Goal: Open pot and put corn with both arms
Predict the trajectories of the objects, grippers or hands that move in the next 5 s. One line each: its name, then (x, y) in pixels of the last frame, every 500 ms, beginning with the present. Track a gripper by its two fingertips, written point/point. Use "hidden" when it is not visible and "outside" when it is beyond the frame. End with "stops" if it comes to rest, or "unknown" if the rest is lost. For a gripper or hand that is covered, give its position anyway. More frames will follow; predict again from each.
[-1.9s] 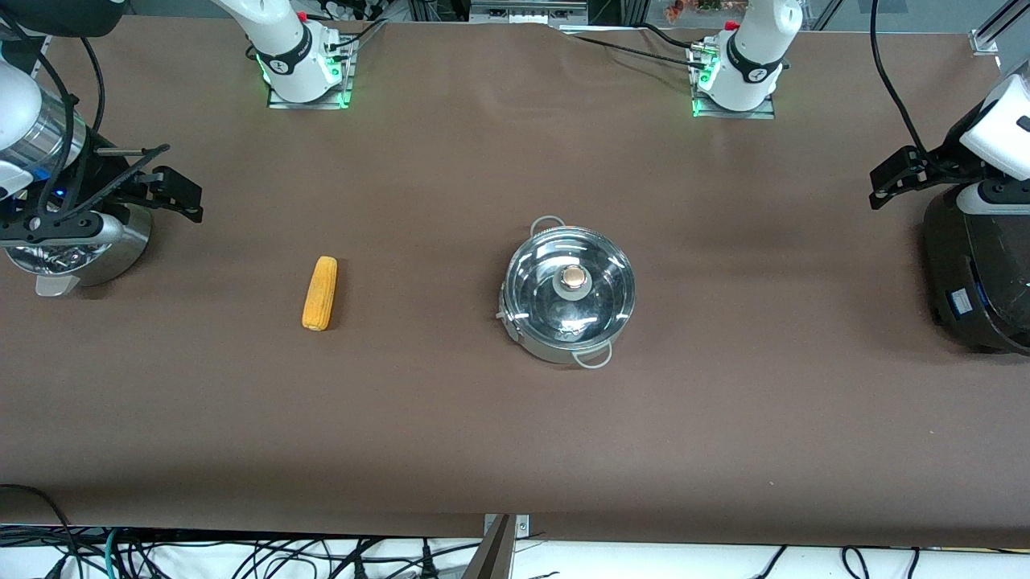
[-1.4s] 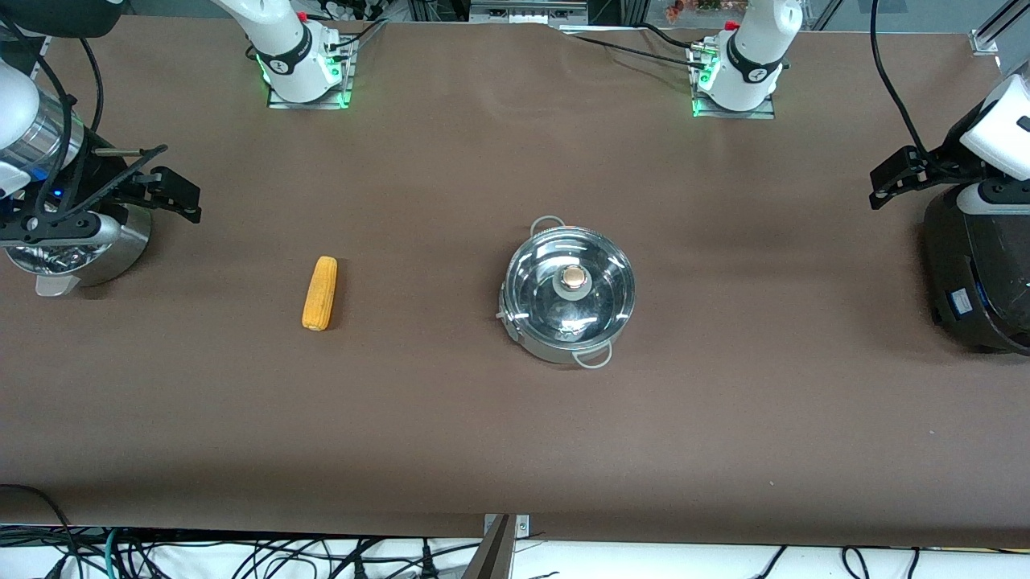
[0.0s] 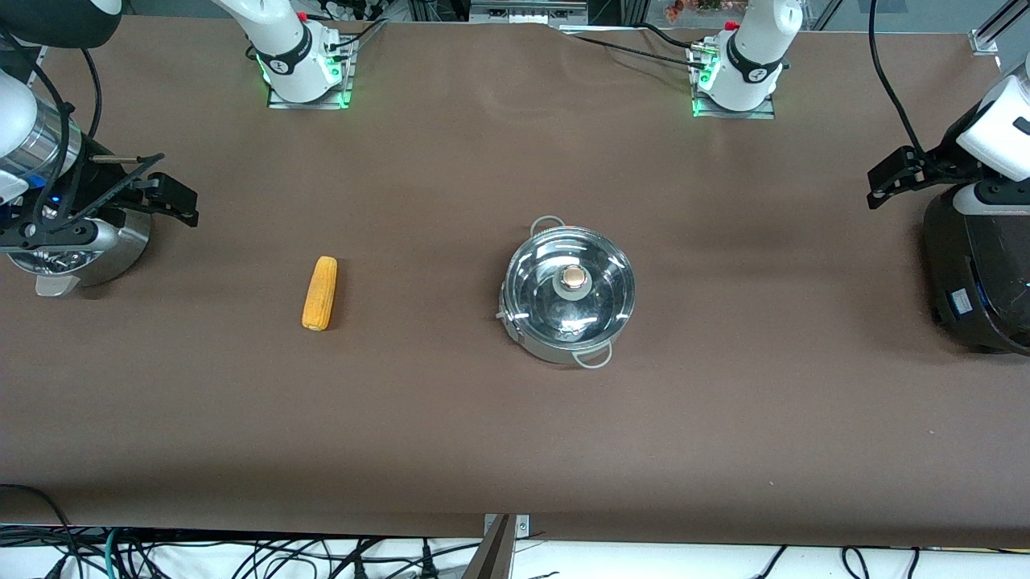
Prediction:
glass pot lid with knob: (570, 286) (570, 286) (570, 286) (570, 286) (570, 286) (570, 286) (568, 286) (567, 285) (594, 283) (665, 277) (738, 272)
robot's left gripper: (873, 202)/(941, 203) (777, 187)/(841, 199) (645, 205)/(701, 226) (554, 236)/(604, 253) (550, 256)/(599, 272) (551, 272)/(597, 287) (547, 269)/(589, 284) (557, 272)/(581, 281) (559, 262)/(584, 269) (594, 247)/(623, 251) (738, 258)/(769, 266)
robot's right gripper: (127, 222)/(193, 221) (126, 222)/(192, 221) (125, 222)/(192, 222) (125, 223)/(192, 222) (125, 223)/(192, 223) (125, 223)/(191, 223) (125, 223)/(192, 223) (121, 224)/(187, 224) (143, 240)/(206, 235) (206, 287)/(259, 280) (260, 307)/(306, 301)

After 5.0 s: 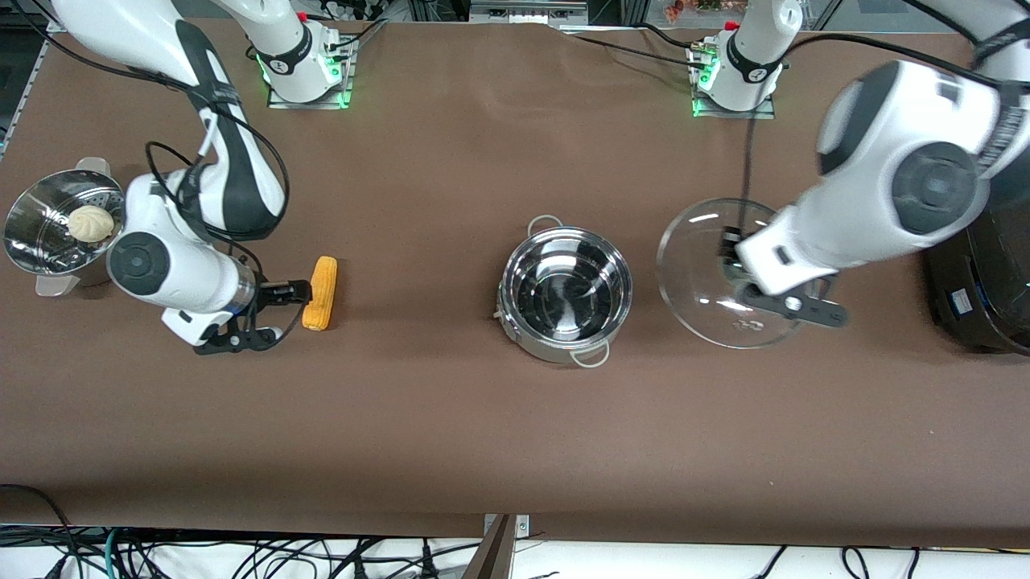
glass pot lid with knob: (732, 272) (827, 283) (798, 304) (788, 304) stops
yellow corn cob: (320, 293) (320, 293) (320, 293) (322, 292) (321, 295) (321, 299) (367, 296) (450, 287) (534, 277) (544, 280) (544, 289)
robot's left gripper: (730, 257)/(761, 265) (828, 272)/(855, 281) (796, 293)/(821, 301) (782, 293)/(804, 300) (779, 292)/(804, 300) (783, 287)/(827, 302) (810, 272)/(860, 290) (837, 247)/(897, 267) (885, 216)/(958, 233) (870, 208)/(936, 212) (862, 204)/(928, 206)
robot's right gripper: (257, 306)/(304, 300) (296, 301)/(338, 297) (301, 298)/(340, 294) (306, 295)/(340, 292) (314, 294)/(335, 292) (315, 300)/(327, 299) (350, 302)/(363, 300) (474, 274)/(487, 274) (533, 273)/(545, 273) (536, 275)/(553, 277) (531, 275)/(557, 277)

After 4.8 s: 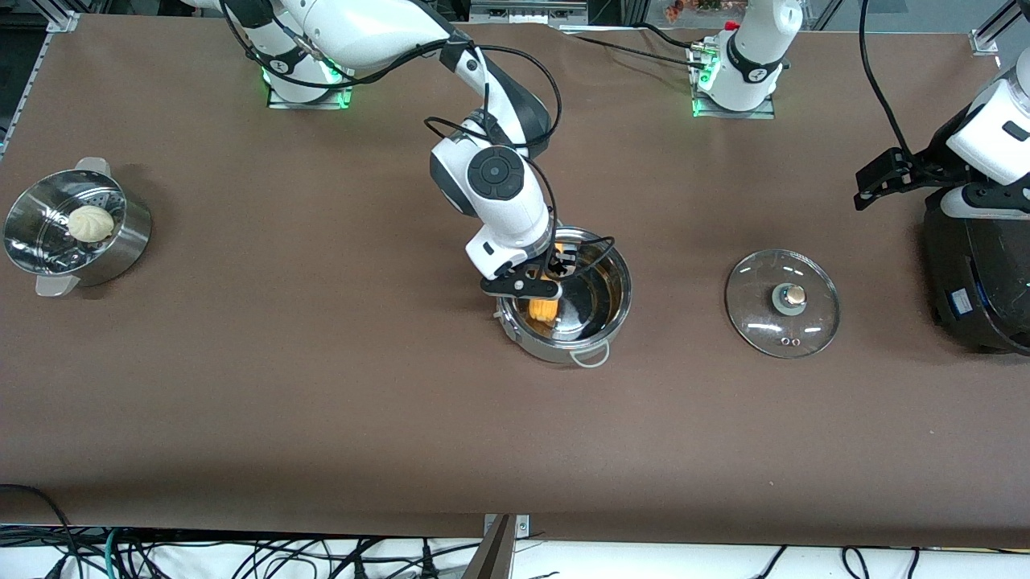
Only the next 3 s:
robot's right gripper: (533, 275)/(558, 277) (519, 278)/(547, 281) (433, 298)/(478, 298) (317, 287)/(371, 285) (192, 243)/(250, 246) (135, 226)/(196, 224) (129, 224)/(191, 221)

